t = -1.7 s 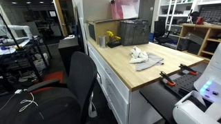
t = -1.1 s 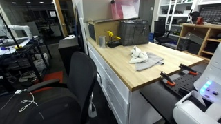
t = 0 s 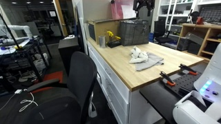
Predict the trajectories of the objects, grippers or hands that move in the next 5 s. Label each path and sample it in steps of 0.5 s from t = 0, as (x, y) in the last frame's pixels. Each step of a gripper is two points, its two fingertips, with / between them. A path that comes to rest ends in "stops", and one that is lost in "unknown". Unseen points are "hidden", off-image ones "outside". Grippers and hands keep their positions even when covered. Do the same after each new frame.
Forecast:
white cloth: (138, 56) (138, 56) (138, 56) (138, 56) (138, 57) (138, 57) (138, 56) (138, 57) (138, 57) (137, 56) (129, 51)
gripper: (148, 17)/(138, 17) (142, 29)/(132, 31) (138, 39)/(129, 40) (137, 48)/(128, 49) (137, 52)/(130, 53) (131, 51)/(128, 51) (131, 48)/(131, 48) (138, 47)/(133, 49) (138, 52)/(132, 54) (135, 54)/(133, 55) (127, 43)/(126, 43)

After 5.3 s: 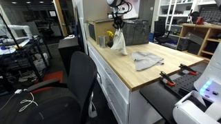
white cloth: (119, 43) (116, 39) (112, 52) stops
gripper: (121, 33)/(120, 33) (117, 28)/(116, 28) (116, 31)/(111, 32) (119, 28)/(111, 30) (122, 27)/(113, 29) (126, 29)/(117, 31) (131, 31)/(121, 33) (132, 32)/(122, 34) (136, 42)/(127, 44) (140, 50)/(131, 50) (139, 52)/(131, 51)

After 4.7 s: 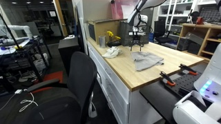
grey towel: (146, 61) (146, 61) (146, 61) (145, 61) (142, 60) (139, 59) stops
gripper: (140, 51)/(132, 51) (139, 53)/(131, 52) (135, 55)/(131, 55) (133, 55)/(132, 55) (128, 53)/(127, 52) (126, 49)/(123, 48) (135, 51)/(129, 50) (147, 52)/(139, 51) (156, 56)/(147, 55) (159, 60)/(150, 59) (161, 61)/(152, 59)

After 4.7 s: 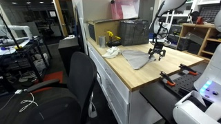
grey towel: (138, 59) (139, 59) (139, 59) (142, 59) (146, 60) (152, 61) (157, 61) (158, 60) (159, 58) (160, 59) (160, 60)
gripper: (159, 60)/(150, 59) (161, 61)/(153, 59) (158, 61)/(153, 59) (156, 60)/(156, 60) (166, 59)/(166, 59) (175, 55)/(175, 55) (180, 53)/(179, 53) (176, 48)/(175, 48) (176, 44)/(175, 44) (174, 43)/(169, 42) (157, 43)/(150, 40)

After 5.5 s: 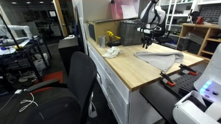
grey towel: (160, 60) (160, 60) (159, 60) (158, 60) (151, 59) (146, 59) stops
gripper: (147, 49)/(144, 48) (143, 52)/(143, 52) (140, 54)/(140, 54) (136, 55)/(136, 55) (126, 57)/(126, 57) (121, 57)/(121, 57) (127, 49)/(127, 49) (138, 50)/(138, 49) (145, 52)/(145, 52) (144, 49)/(144, 49) (147, 54)/(147, 54)

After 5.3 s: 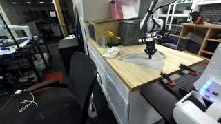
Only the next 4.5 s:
grey towel: (145, 59) (145, 60) (146, 60) (148, 62) (150, 63) stops
gripper: (150, 59)/(150, 59) (152, 62)/(152, 62) (152, 63)/(152, 63) (157, 68)/(157, 68) (159, 69)/(159, 69) (155, 57)/(155, 57) (149, 48)/(149, 48) (148, 47)/(148, 47) (144, 45)/(140, 44) (145, 43)/(138, 41)

